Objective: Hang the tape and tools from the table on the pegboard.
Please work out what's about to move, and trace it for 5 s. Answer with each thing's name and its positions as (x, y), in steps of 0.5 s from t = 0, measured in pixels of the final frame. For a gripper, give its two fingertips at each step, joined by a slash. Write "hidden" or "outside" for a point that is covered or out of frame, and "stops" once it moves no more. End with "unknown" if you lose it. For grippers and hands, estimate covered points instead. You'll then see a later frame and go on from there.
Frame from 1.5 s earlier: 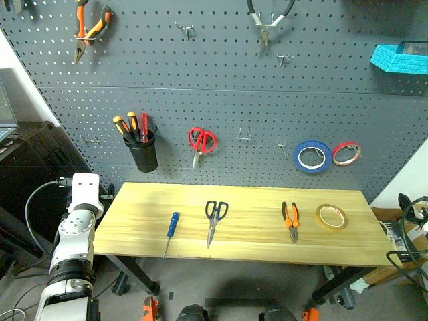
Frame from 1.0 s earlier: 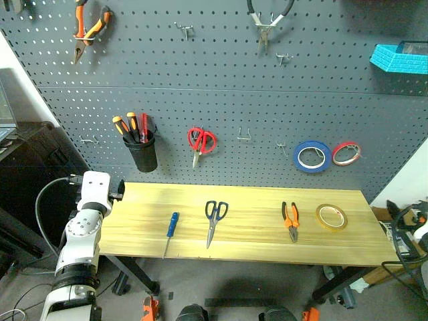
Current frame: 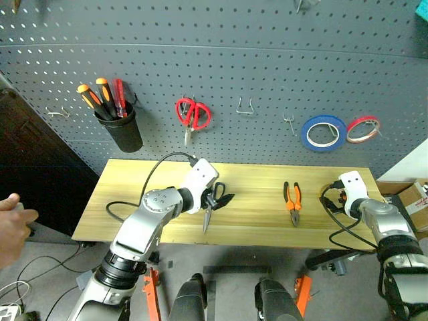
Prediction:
yellow tape roll: (336, 197) (339, 194) (342, 191) (337, 175) (317, 154) (296, 134) (294, 129) (291, 128) (287, 127) (288, 127) (292, 127)
orange and black pliers: (293, 203) (294, 203) (296, 202) (294, 201) (294, 201) (294, 201) (294, 201) (293, 200) (268, 187) (237, 105) (231, 55)
left gripper: (215, 182)/(235, 195) (215, 178)/(231, 195) (215, 175)/(228, 196) (214, 167)/(226, 190) (207, 164)/(218, 188) (200, 162)/(211, 186) (199, 163)/(208, 187) (200, 167)/(210, 191) (187, 153)/(202, 173) (175, 139)/(195, 156) (179, 133)/(200, 148)
right gripper: (320, 197)/(341, 192) (324, 199)/(339, 195) (329, 201)/(336, 198) (318, 193)/(326, 191) (298, 186)/(313, 184) (279, 179)/(301, 178) (282, 194)/(303, 194) (288, 202)/(299, 202) (265, 196)/(273, 195) (234, 118)/(243, 116) (226, 70)/(236, 68)

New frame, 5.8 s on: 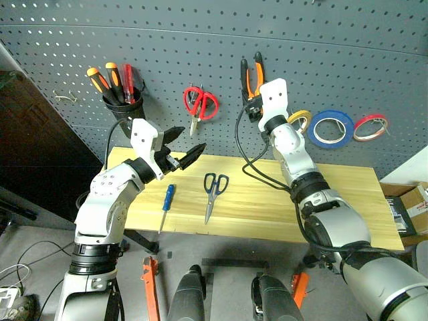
orange and black pliers: (253, 86) (254, 86) (252, 85) (250, 85) (250, 86) (244, 85) stops
blue-handled scissors: (213, 195) (214, 195) (212, 196) (212, 197) (209, 191) (204, 186) (199, 143) (195, 114) (190, 120) stops
blue screwdriver: (167, 206) hidden (163, 209) stops
left gripper: (185, 128)/(206, 143) (186, 174)/(209, 180) (191, 195)/(214, 197) (201, 199)/(216, 201) (204, 196)/(210, 196) (199, 195)/(203, 196) (193, 157)/(200, 159) (188, 130)/(199, 134) (185, 134)/(193, 136) (174, 145)/(199, 150) (153, 183)/(180, 188)
right gripper: (247, 100)/(258, 98) (236, 164)/(256, 147) (237, 186)/(256, 167) (240, 193)/(258, 173) (243, 197)/(261, 177) (250, 194)/(268, 171) (258, 178)/(277, 153) (263, 168)/(284, 142) (263, 164)/(283, 138) (256, 168)/(276, 142) (243, 188)/(262, 166)

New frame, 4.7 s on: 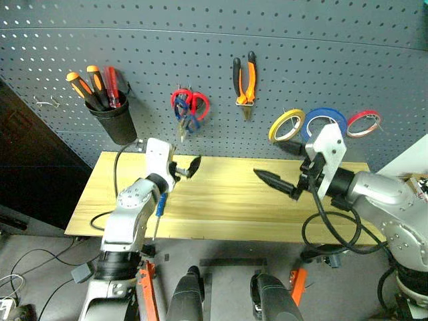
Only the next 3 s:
orange and black pliers: (245, 85) (247, 85) (244, 85) (250, 85) (255, 86) (253, 85) (251, 85)
blue-handled scissors: (185, 120) (191, 120) (188, 118) (193, 118) stops
blue screwdriver: (160, 212) (161, 210) (159, 211) (134, 140) (100, 52) (113, 76) (126, 99)
left gripper: (170, 149)/(201, 155) (142, 205)/(166, 209) (157, 204)/(167, 206) (130, 131)/(140, 132) (92, 40)/(105, 43) (88, 36)/(119, 40) (84, 32)/(132, 37)
right gripper: (253, 169)/(274, 143) (235, 201)/(254, 181) (227, 215)/(243, 189) (225, 181)/(242, 151) (224, 141)/(243, 108) (231, 134)/(252, 103) (238, 126)/(261, 98)

